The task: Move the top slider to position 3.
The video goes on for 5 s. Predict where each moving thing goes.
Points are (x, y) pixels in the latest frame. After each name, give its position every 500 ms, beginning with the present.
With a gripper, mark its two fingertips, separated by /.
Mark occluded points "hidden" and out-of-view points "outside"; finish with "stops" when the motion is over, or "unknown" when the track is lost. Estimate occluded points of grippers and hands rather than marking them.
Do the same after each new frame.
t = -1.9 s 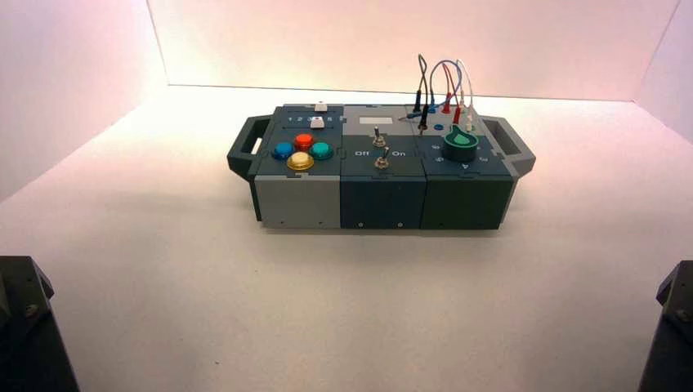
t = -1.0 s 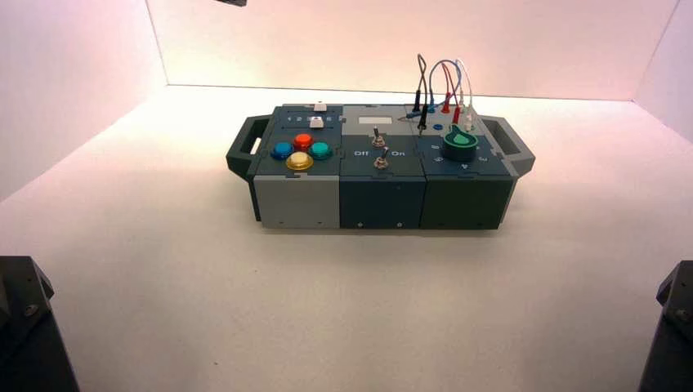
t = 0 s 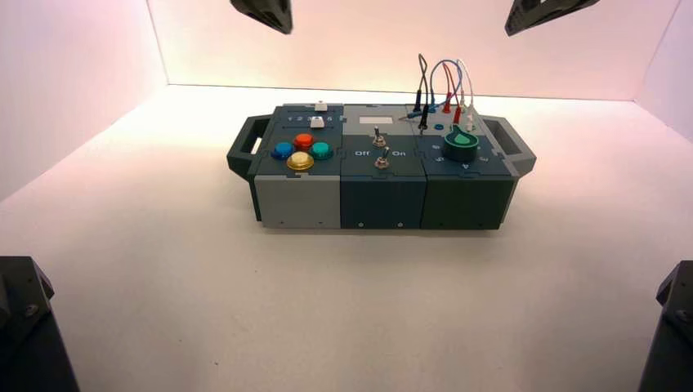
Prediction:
robot's left gripper: (288, 25)/(288, 25) (314, 62)/(314, 62) (333, 85)/(333, 85) (336, 96)/(336, 96) (325, 96)/(325, 96) (322, 91)/(322, 91) (322, 89)/(322, 89) (324, 88)/(325, 88) (325, 93)/(325, 93) stops

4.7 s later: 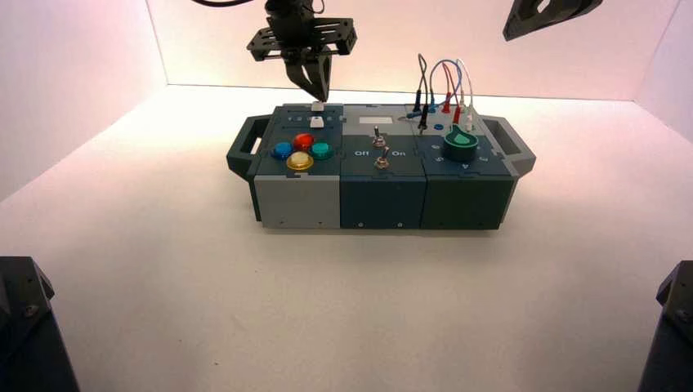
robot's left gripper: (325, 94)/(325, 94) (326, 98)/(327, 98) (323, 99)/(323, 99) (323, 96)/(323, 96) (316, 84)/(316, 84) (306, 87)/(306, 87) (302, 88)/(302, 88) (301, 91)/(301, 91) (301, 98)/(301, 98) (302, 103)/(302, 103) (301, 97)/(302, 97)

